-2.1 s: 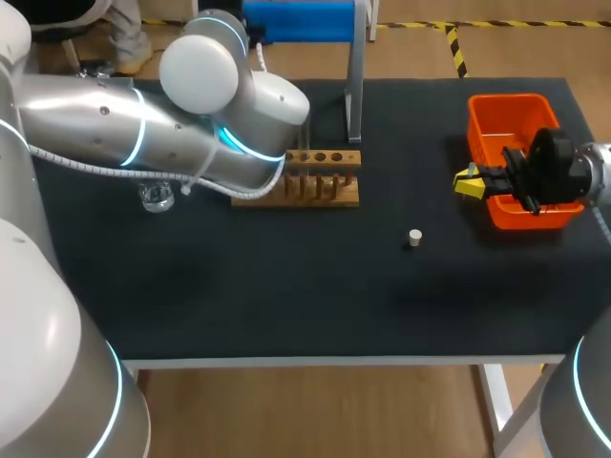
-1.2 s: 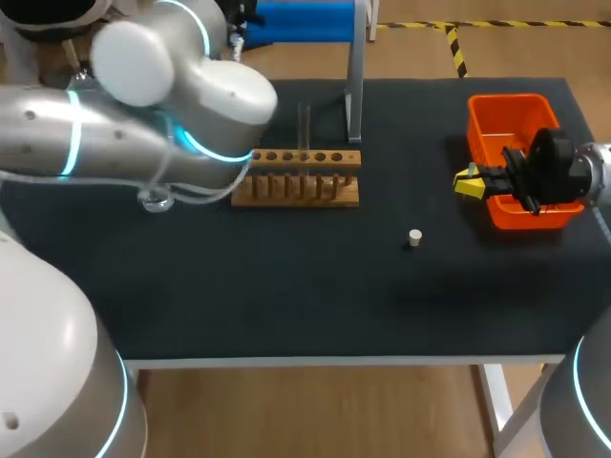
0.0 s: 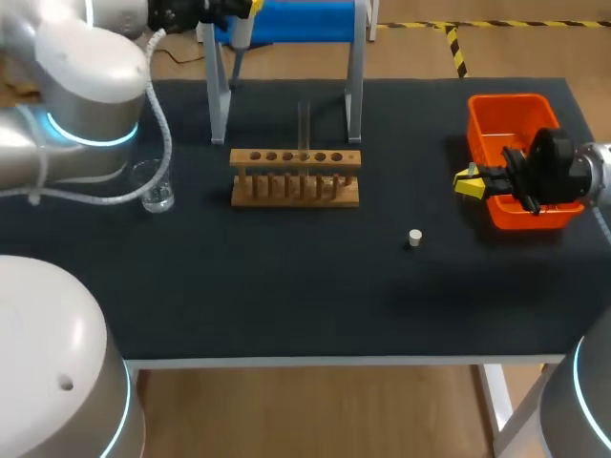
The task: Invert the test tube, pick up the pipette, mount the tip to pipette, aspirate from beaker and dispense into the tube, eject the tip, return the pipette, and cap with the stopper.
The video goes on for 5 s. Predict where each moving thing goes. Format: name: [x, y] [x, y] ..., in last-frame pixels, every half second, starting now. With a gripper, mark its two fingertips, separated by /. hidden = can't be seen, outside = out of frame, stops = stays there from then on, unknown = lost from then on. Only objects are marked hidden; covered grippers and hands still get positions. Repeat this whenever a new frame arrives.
white and blue pipette: [243, 25] [253, 37] [263, 48] [269, 55] [284, 60] [323, 70] [353, 77] [360, 80] stops
translucent blue pipette tip: [468, 180] [468, 180] [468, 180] [468, 180] [468, 180] [468, 180] [468, 180] [461, 179] [444, 176] [427, 173] [406, 172]
robot's left gripper: outside [266, 8]/[271, 18] [284, 28]/[287, 38] [283, 28]/[286, 38] [292, 30]/[295, 40] [338, 43]/[339, 54] [371, 52]/[373, 62] stops
robot's right gripper: [453, 185]/[452, 182] [453, 185]/[452, 182] [453, 185]/[452, 182] [453, 185]/[452, 182] [453, 185]/[452, 182] [453, 185]/[452, 182] [453, 185]/[452, 182] [453, 185]/[452, 182] [453, 185]/[452, 182] [429, 180]/[428, 177] [388, 181]/[387, 178]

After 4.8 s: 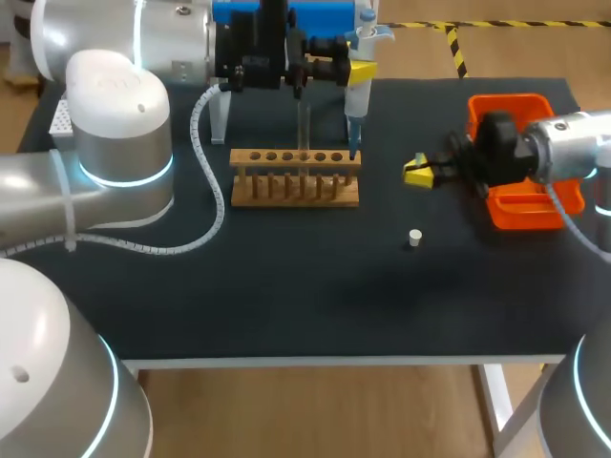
translucent blue pipette tip: [416, 172] [392, 173] [367, 174] [347, 174] [345, 169] [344, 168] [345, 172] [347, 170] [348, 174] stops
robot's right gripper: [403, 176]/[401, 174] [374, 185]/[373, 183] [353, 182]/[352, 180] [332, 177]/[331, 175] [327, 172]/[326, 170] [329, 168]/[329, 166] [331, 177]/[330, 174] [332, 171]/[331, 168] [334, 178]/[333, 176] stops

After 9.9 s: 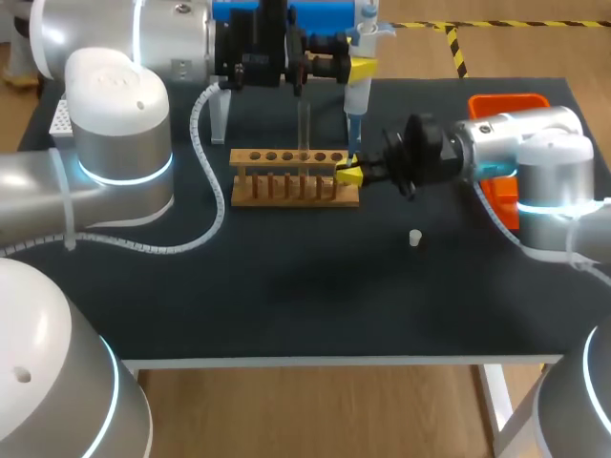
white and blue pipette: [360, 76] [360, 80] [360, 78] [360, 79] [360, 75] [361, 71] [360, 78] [360, 80] [360, 80] [319, 81] [228, 82]
translucent blue pipette tip: [347, 172] [347, 177] [348, 172] [349, 171] [349, 166] [349, 160] [349, 164] [349, 166] [349, 166] [314, 166] [238, 168]
robot's left gripper: [374, 52]/[376, 63] [373, 54]/[376, 65] [373, 52]/[376, 63] [373, 54]/[375, 65] [373, 51]/[376, 62] [374, 46]/[377, 57] [373, 54]/[376, 65] [373, 54]/[376, 65] [373, 54]/[376, 65] [328, 54]/[332, 65] [234, 58]/[239, 67]
robot's right gripper: [333, 174]/[332, 172] [334, 180]/[333, 177] [334, 176]/[333, 173] [336, 176]/[335, 174] [334, 170]/[333, 168] [334, 162]/[333, 160] [337, 174]/[331, 160] [361, 212]/[344, 176] stops

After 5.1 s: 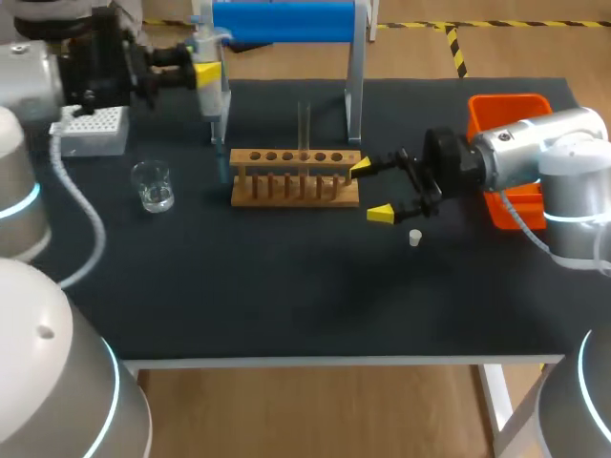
white and blue pipette: [210, 82] [136, 73] [119, 72] [121, 70] [123, 69] [123, 69] [123, 69] [123, 69] [123, 69] [123, 71] [122, 76]
translucent blue pipette tip: [222, 168] [158, 163] [147, 161] stops
robot's left gripper: [215, 55]/[219, 64] [141, 47]/[144, 55] [123, 46]/[126, 54] [127, 42]/[129, 49] stops
robot's right gripper: [363, 214]/[347, 177] [363, 214]/[347, 177] [363, 214]/[347, 177] [363, 214]/[347, 177] [363, 214]/[347, 177] [344, 214]/[330, 177] [280, 225]/[279, 185] [245, 227]/[255, 187] [223, 222]/[237, 183] [211, 219]/[227, 182] [210, 220]/[226, 183]

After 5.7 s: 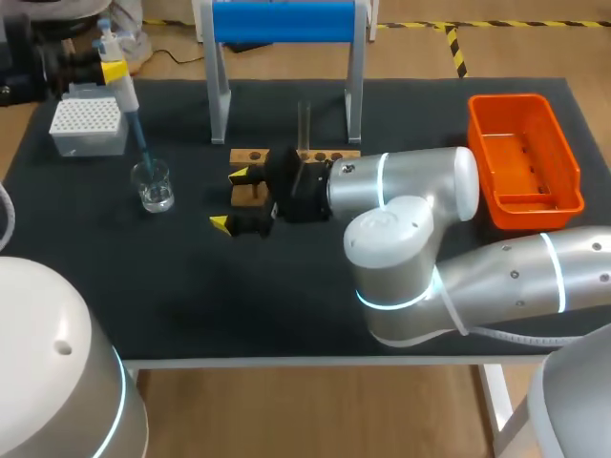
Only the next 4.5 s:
white and blue pipette: [121, 82] [123, 90] [124, 98] [124, 101] [125, 103] stops
translucent blue pipette tip: [149, 166] [149, 171] [149, 177] stops
robot's left gripper: [124, 57]/[126, 64] [124, 67]/[127, 75] [127, 74]/[129, 81] [128, 77]/[130, 84] [128, 78]/[131, 86] stops
robot's right gripper: [210, 220]/[226, 183] [209, 220]/[226, 183] [209, 220]/[226, 183] [209, 220]/[226, 183] [210, 220]/[226, 183] [210, 220]/[226, 183] [210, 221]/[226, 183] [209, 218]/[224, 179] [218, 185]/[232, 144] [230, 127]/[238, 85]

